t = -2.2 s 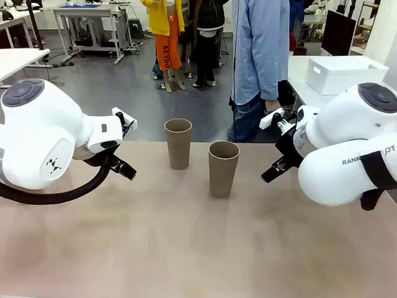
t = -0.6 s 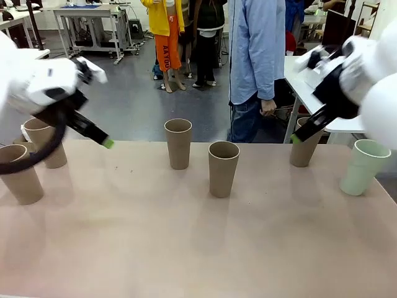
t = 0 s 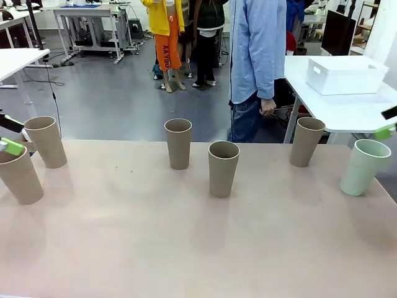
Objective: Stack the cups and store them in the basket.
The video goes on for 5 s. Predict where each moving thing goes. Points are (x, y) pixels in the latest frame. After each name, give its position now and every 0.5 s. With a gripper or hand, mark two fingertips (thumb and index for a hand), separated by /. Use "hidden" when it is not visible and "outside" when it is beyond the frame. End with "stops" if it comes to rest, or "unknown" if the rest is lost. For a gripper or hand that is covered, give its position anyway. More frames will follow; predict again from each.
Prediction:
hand on the left: (274, 110)/(269, 113) (274, 110)/(269, 113) (274, 110)/(268, 114) (272, 110)/(267, 113) (262, 112)/(256, 116) (240, 120)/(234, 123) (217, 128)/(211, 130) (187, 131)/(183, 134) (167, 135)/(164, 138) (166, 137)/(162, 140) (171, 134)/(167, 137)
robot's left gripper: (26, 150)/(27, 129) (12, 152)/(18, 129) stops
robot's right gripper: (380, 117)/(372, 134) outside/(396, 139) outside stops

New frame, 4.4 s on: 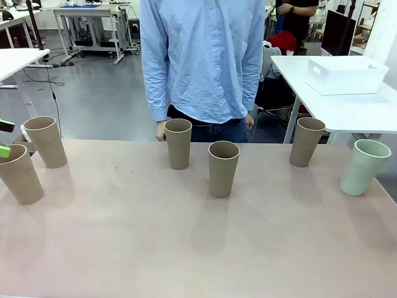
hand on the left: (165, 138)/(161, 140) (170, 135)/(166, 138) (175, 132)/(172, 135) stops
hand on the right: (247, 127)/(250, 130) (247, 130)/(250, 133) (246, 133)/(250, 136) stops
robot's left gripper: (11, 152)/(15, 129) (11, 152)/(15, 129) (9, 149)/(14, 126) outside outside outside outside outside outside outside outside/(10, 162)
robot's right gripper: outside outside outside (386, 109)/outside outside outside outside (390, 146)/outside (383, 154)/(393, 171) (380, 156)/(388, 173) (373, 158)/(379, 175)

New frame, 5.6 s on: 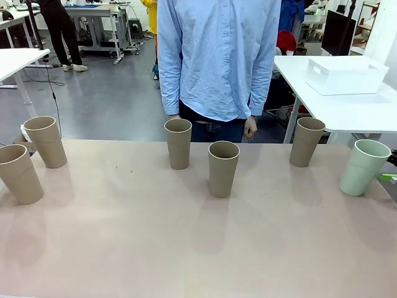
robot's left gripper: outside/(13, 164) (2, 185)/(23, 167) (5, 187)/(26, 169) (8, 189)/(29, 170) (12, 187)/(33, 169) (16, 188)/(36, 169) (20, 188)/(40, 170) (22, 189)/(42, 170) (24, 189)/(44, 171) (32, 186)/(45, 174) (28, 188)/(45, 172)
robot's right gripper: (373, 159)/(380, 176) (369, 160)/(376, 177) (368, 162)/(376, 179) (367, 163)/(375, 180) (362, 163)/(371, 180) (353, 165)/(362, 182) (350, 167)/(361, 182) (348, 167)/(360, 181) stops

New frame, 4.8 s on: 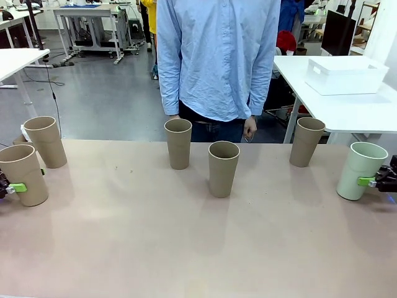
brown cup: (24, 176) (26, 172) (29, 169) (36, 166) (50, 166) (50, 168) (53, 169) stops
light green cup: (360, 170) (362, 168) (363, 167) (360, 168) (342, 166) (344, 166) (357, 171) (351, 172) (341, 170) stops
robot's left gripper: (34, 185)/(44, 175) (27, 187)/(44, 172) (19, 175)/(38, 158) (44, 182)/(61, 164) (59, 184)/(75, 163) (61, 187)/(78, 165) (63, 188)/(80, 165) stops
robot's right gripper: (346, 168)/(357, 181) (348, 168)/(359, 181) (359, 156)/(371, 170) (341, 165)/(349, 180) (328, 164)/(333, 178) (328, 163)/(335, 178) (338, 168)/(350, 184) (333, 169)/(344, 185) (322, 167)/(334, 184) stops

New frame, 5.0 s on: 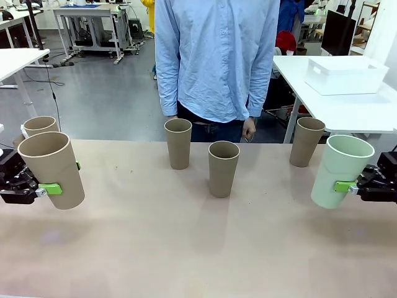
brown cup: (47, 142) (47, 142) (47, 142) (47, 142) (47, 142) hidden hidden hidden hidden hidden (20, 70)
brown cup: (179, 143) (179, 143) (179, 143) (178, 142) (109, 88) (50, 83) (44, 131) (45, 150) stops
brown cup: (223, 168) (223, 168) (223, 168) (223, 168) (223, 168) (223, 168) (223, 168) (223, 168) (223, 168) (235, 142) (294, 89)
brown cup: (306, 142) (306, 142) (306, 142) (305, 140) (331, 89) (352, 91) (351, 137) (349, 152) stops
hand on the left: (177, 132)/(173, 135) (187, 123)/(181, 130) (194, 113)/(171, 124) (192, 115)/(167, 130) (130, 79)/(106, 55) (79, 72)/(32, 42) (70, 112)/(11, 105) (67, 128)/(15, 125) (65, 127)/(28, 125) (53, 105)/(22, 94) (48, 58)/(4, 31)
hand on the right: (244, 136)/(248, 138) (269, 124)/(276, 127) (286, 119)/(310, 118) (293, 123)/(323, 123) (311, 79)/(348, 57) (326, 77)/(374, 50) (328, 117)/(380, 112) (304, 136)/(348, 141) (245, 150)/(268, 157) (227, 125)/(238, 130) (281, 66)/(307, 51)

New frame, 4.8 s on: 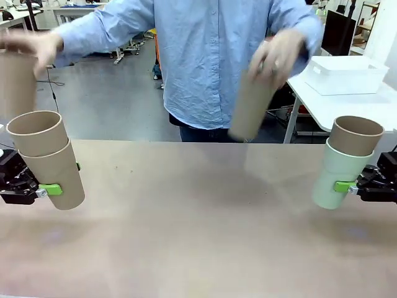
brown cup: (16, 85) (27, 47) (30, 78) (34, 110) (37, 129) stops
brown cup: (253, 103) (355, 67) (355, 92) (355, 118) (355, 133) stops
hand on the left: (37, 74)/(1, 46) (63, 35)/(7, 9) (81, 56)/(43, 40) (99, 76)/(79, 71) (136, 106)/(128, 107) (172, 134)/(167, 136) (170, 137)/(165, 139) (178, 138)/(173, 140) (175, 135)/(170, 137) (174, 134)/(169, 136) (189, 137)/(184, 140)
hand on the right: (251, 73)/(265, 76) (325, 55)/(370, 15) (315, 78)/(345, 55) (305, 100)/(321, 95) (278, 122)/(284, 126) (253, 135)/(258, 137) (261, 132)/(265, 134) (261, 132)/(265, 133) (257, 134)/(262, 136) (249, 128)/(252, 130) (248, 117)/(251, 119)

